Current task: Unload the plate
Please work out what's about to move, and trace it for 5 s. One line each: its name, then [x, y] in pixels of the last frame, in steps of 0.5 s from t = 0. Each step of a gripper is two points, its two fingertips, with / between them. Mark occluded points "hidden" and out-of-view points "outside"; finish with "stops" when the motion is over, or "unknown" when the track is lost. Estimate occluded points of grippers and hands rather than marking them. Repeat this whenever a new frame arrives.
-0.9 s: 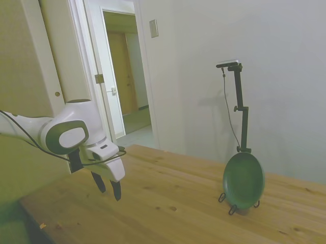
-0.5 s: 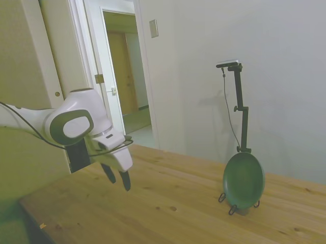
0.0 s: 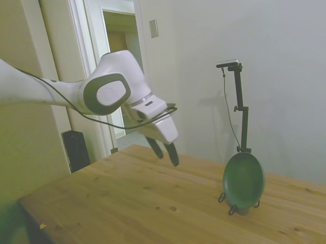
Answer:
green plate: [244, 180] [244, 180] [244, 180] [244, 180] [244, 180] [244, 180] [244, 180] [244, 180] [244, 180] [245, 178] [234, 166]
gripper: [177, 164]/[163, 157] [214, 156]/[198, 149] [239, 146]/[218, 143] [269, 147]/[243, 150] [276, 149]/[250, 153] [268, 156]/[243, 159] [270, 165]/[245, 167] [271, 161]/[247, 164] [273, 161]/[252, 164] [266, 164]/[257, 165] [259, 159]/[258, 160]

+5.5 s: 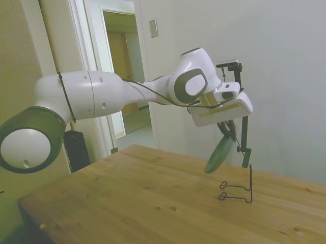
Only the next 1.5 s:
green plate: [221, 153] [207, 160] [194, 168] [184, 174]
gripper: [238, 142]/[238, 142] [201, 148]/[201, 148] [192, 170]/[192, 170] [198, 178]/[198, 178]

